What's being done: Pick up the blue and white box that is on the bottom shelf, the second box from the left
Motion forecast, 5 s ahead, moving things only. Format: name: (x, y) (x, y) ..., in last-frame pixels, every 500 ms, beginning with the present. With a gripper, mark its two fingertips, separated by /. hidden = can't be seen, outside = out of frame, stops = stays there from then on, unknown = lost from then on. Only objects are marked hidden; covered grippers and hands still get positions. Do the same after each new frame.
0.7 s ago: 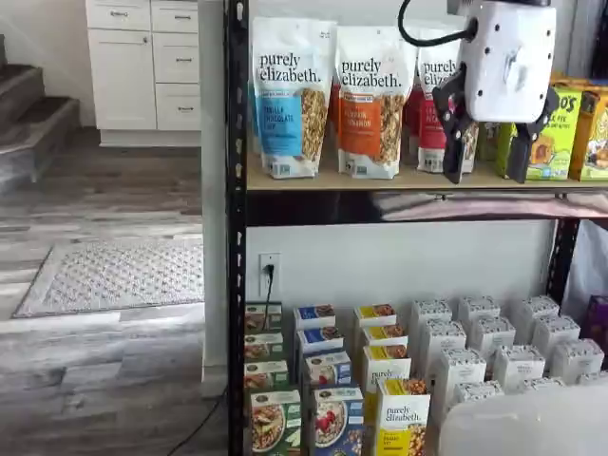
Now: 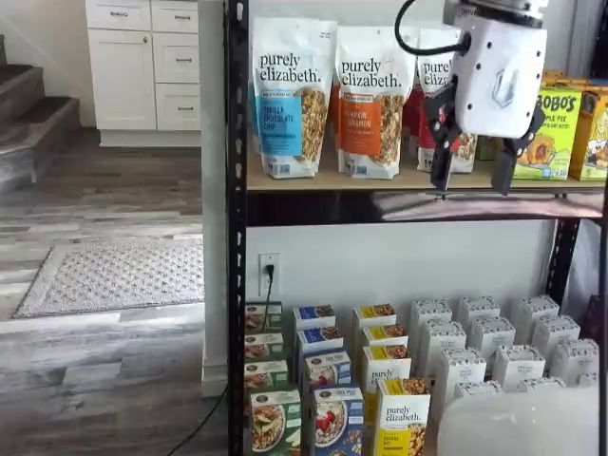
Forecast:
white gripper with black fingers: (441, 190)/(502, 195) (427, 216)/(485, 219) (411, 243)/(468, 244) (396, 272)/(450, 273) (383, 293)/(434, 294) (369, 312)/(419, 312) (355, 333)/(405, 332) (347, 350)/(395, 349) (344, 359)/(390, 358) (340, 366)/(384, 365) (335, 373)/(377, 372)

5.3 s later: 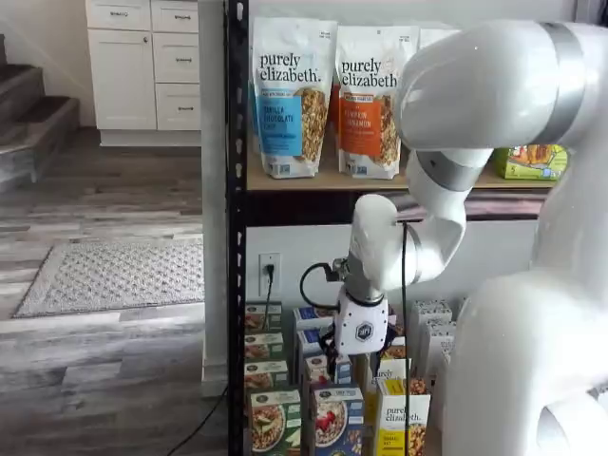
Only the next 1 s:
white gripper with black fingers: (332, 377)/(373, 376) (330, 385)/(371, 384) (329, 393)/(369, 391)

